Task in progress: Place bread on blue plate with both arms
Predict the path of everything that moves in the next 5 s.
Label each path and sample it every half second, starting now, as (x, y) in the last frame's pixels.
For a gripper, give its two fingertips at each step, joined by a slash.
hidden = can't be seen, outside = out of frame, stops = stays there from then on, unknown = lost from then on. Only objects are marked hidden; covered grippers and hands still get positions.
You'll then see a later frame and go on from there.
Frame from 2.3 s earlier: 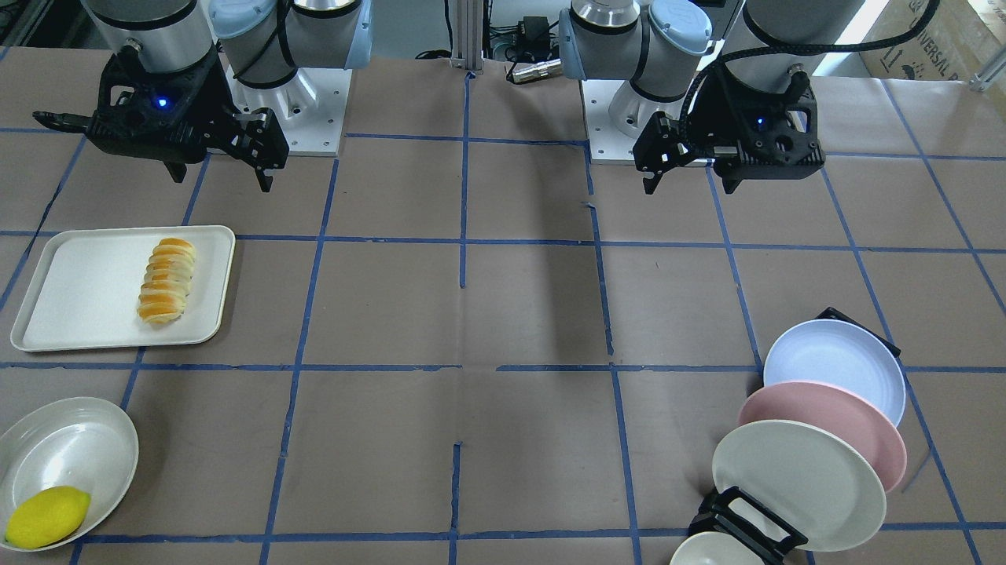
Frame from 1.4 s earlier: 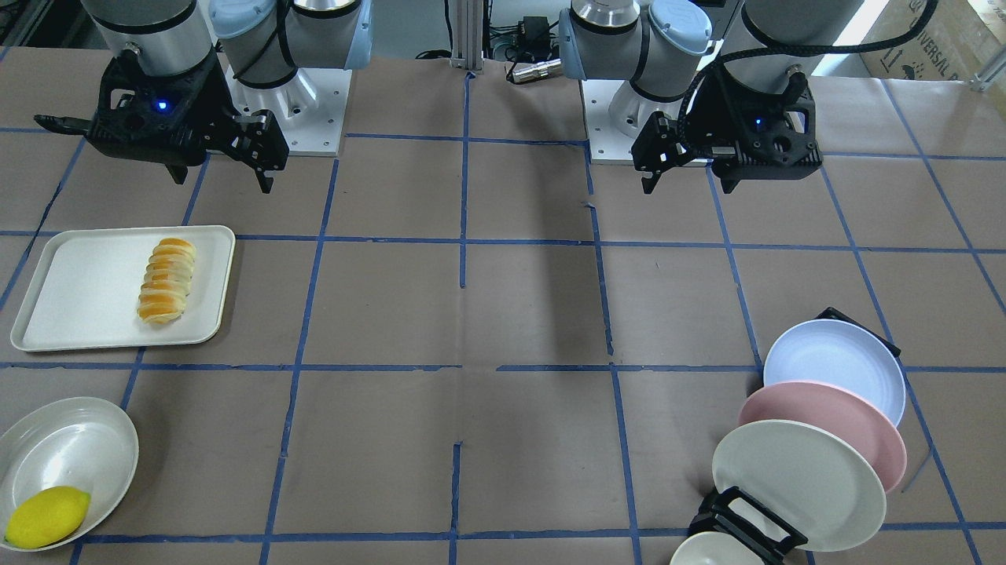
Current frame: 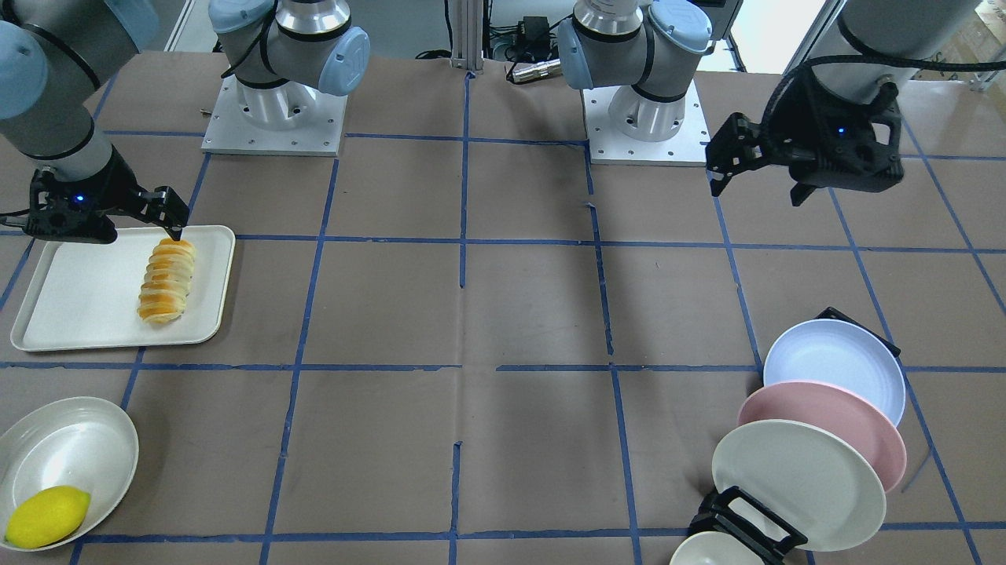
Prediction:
striped bread loaf: (167, 279) (167, 279) (167, 279) (167, 279) (162, 280) (156, 281) (149, 281) (126, 256) (115, 236) (125, 225) (135, 214)
light blue plate: (835, 375) (835, 375) (835, 375) (835, 375) (835, 375) (835, 375) (835, 375) (839, 365) (826, 345) (785, 304) (744, 264)
robot's left gripper: (789, 201)/(716, 192) (884, 229)/(817, 210) (918, 270)/(855, 248) (952, 342)/(898, 320) (940, 390)/(893, 369) (919, 398)/(879, 383) (895, 391)/(888, 389) (902, 384)/(900, 384) (904, 370)/(902, 370) (907, 328)/(904, 327) (845, 273)/(843, 272)
robot's right gripper: (177, 235)/(115, 232) (186, 260)/(129, 255) (181, 274)/(125, 268) (188, 278)/(133, 272) (193, 279)/(142, 274) (178, 288)/(163, 287) (161, 286)/(153, 285) (140, 261)/(133, 260) (122, 236)/(114, 236) (117, 213)/(108, 213) (144, 212)/(134, 212)

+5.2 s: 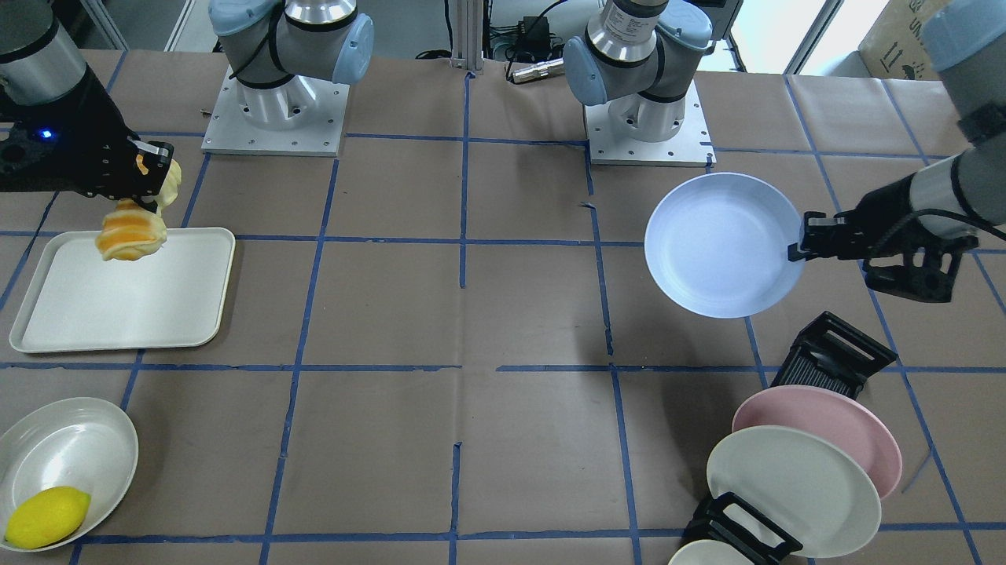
striped bread loaf: (140, 209) (161, 210) (181, 212) (213, 229) (315, 283) (381, 315) (433, 340) (443, 353) (440, 363) stops
light blue plate: (725, 245) (620, 283) (516, 321) (470, 344) (454, 359) stops
robot's left gripper: (792, 257)/(789, 256) (676, 282)/(673, 281) (582, 337)/(579, 336) (521, 368)/(518, 366) (524, 375)/(499, 367) (634, 356)/(577, 346) (732, 271)/(664, 270) (746, 198)/(669, 197) (733, 188)/(657, 184) stops
robot's right gripper: (152, 213)/(142, 213) (160, 214)/(151, 215) (192, 214)/(183, 215) (236, 240)/(228, 241) (317, 286)/(310, 287) (399, 308)/(392, 311) (434, 332)/(427, 335) (449, 342)/(443, 345) (459, 342)/(438, 352) (474, 332)/(420, 354) (456, 355)/(392, 372)

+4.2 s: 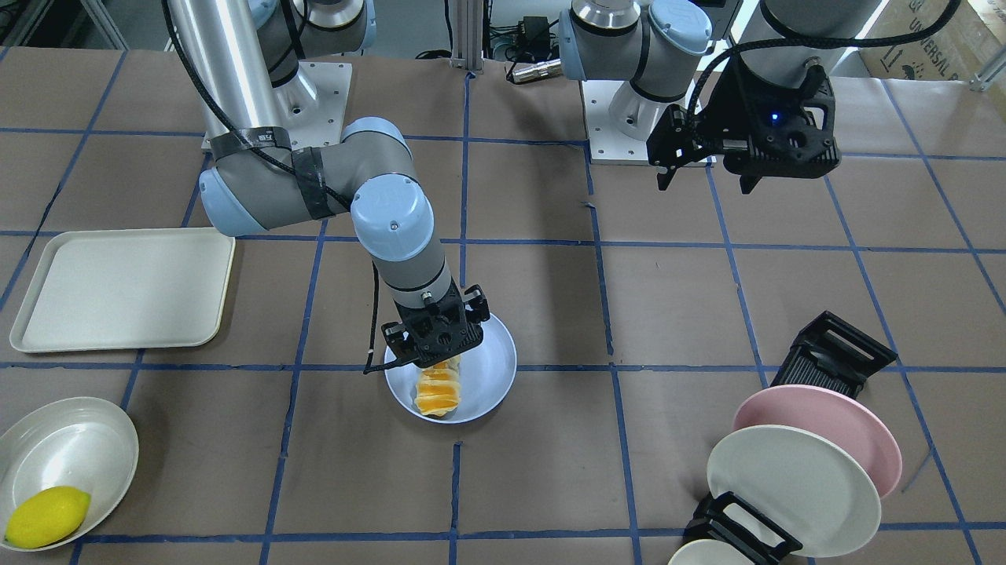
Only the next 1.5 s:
robot's right gripper: (469, 335)/(425, 354) (473, 338)/(416, 358) (415, 362)/(342, 372) (312, 324)/(224, 327)

